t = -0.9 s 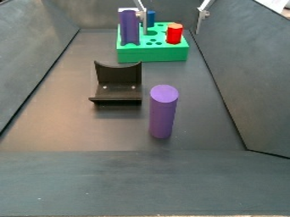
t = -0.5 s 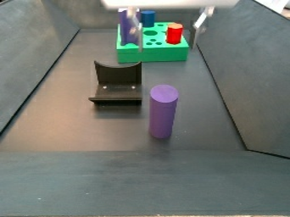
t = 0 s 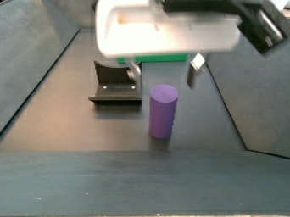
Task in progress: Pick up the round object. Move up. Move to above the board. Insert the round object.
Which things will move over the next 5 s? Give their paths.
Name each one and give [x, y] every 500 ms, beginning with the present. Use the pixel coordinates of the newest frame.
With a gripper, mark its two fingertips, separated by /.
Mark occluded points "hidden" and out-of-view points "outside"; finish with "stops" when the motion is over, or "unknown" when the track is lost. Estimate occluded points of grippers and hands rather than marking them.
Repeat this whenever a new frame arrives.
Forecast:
purple cylinder: [163, 111] [164, 111] [171, 110] [171, 107] [171, 102] [172, 87] [196, 63] [219, 39] [211, 22] [203, 6] hidden
gripper: [143, 91]/[187, 87] [152, 111]/[193, 107] [163, 111]/[181, 109] [164, 108]/[181, 106] [163, 107]/[180, 104] [164, 87]/[183, 85] [184, 70]/[207, 68] [207, 37]/[235, 36] outside outside outside

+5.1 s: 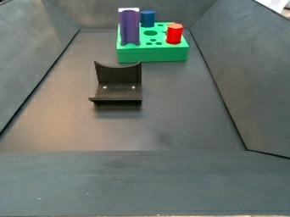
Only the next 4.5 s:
purple cylinder: hidden hidden hidden hidden [153, 0] [147, 3] [147, 14] [148, 18] [151, 18] [153, 19]
gripper: outside outside outside outside outside outside [141, 14]/[152, 15] [143, 15]/[153, 15] [144, 14]/[155, 15] [150, 22]/[160, 22]

